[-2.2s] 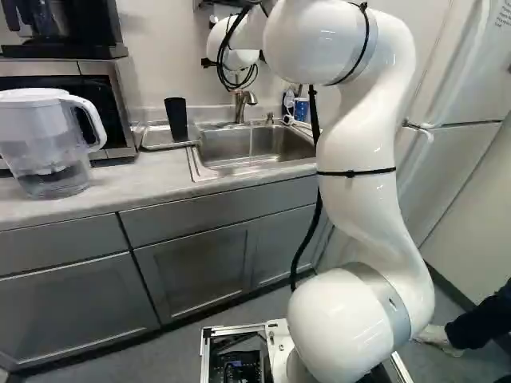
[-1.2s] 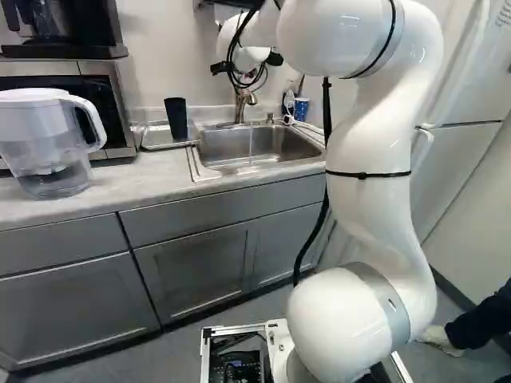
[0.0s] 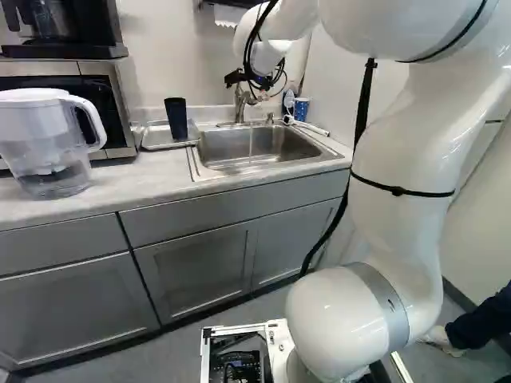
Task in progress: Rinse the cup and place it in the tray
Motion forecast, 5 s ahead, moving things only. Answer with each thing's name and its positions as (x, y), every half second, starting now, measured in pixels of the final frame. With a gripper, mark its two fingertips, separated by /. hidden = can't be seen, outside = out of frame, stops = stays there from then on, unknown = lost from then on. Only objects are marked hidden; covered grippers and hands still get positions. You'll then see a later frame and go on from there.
black gripper with orange tips: (228, 87)/(259, 85) (229, 101)/(262, 100) (231, 115)/(264, 115) (232, 123)/(265, 123) (231, 124)/(266, 123) (230, 109)/(264, 108) (229, 95)/(262, 93) (228, 80)/(260, 79) (226, 66)/(257, 66) (219, 62)/(250, 62) (214, 63)/(245, 63)

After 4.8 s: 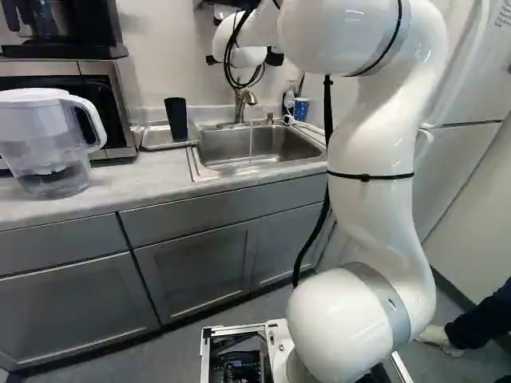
black gripper with orange tips: (215, 62)/(246, 62) (212, 64)/(243, 64) (210, 68)/(241, 67) (208, 73)/(240, 70) (210, 73)/(241, 70) (211, 73)/(242, 70) (210, 77)/(241, 73) (213, 74)/(244, 71) (220, 75)/(252, 72) (227, 79)/(259, 76) (235, 95)/(269, 90)

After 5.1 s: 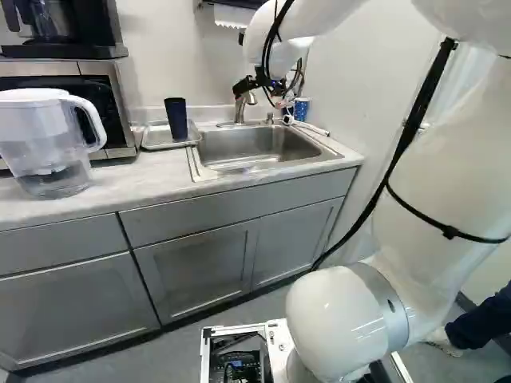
metal faucet lever: (240, 86) (240, 86) (240, 86) (240, 86) (240, 86) (240, 86) (240, 85) (238, 84) (237, 82) (243, 82) (250, 81)
black gripper with orange tips: (237, 98)/(271, 93) (248, 120)/(282, 113) (248, 124)/(283, 118) stops

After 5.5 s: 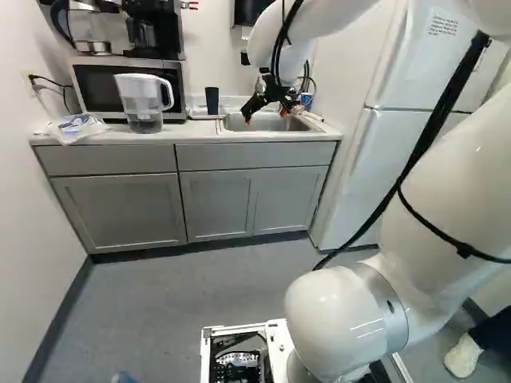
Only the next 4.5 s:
black gripper with orange tips: (248, 124)/(283, 118) (248, 124)/(283, 118) (248, 124)/(283, 118) (248, 126)/(283, 119) (248, 132)/(283, 125) (248, 139)/(285, 133) (251, 150)/(288, 145) (254, 159)/(292, 156) (257, 166)/(296, 165) (259, 173)/(300, 173)

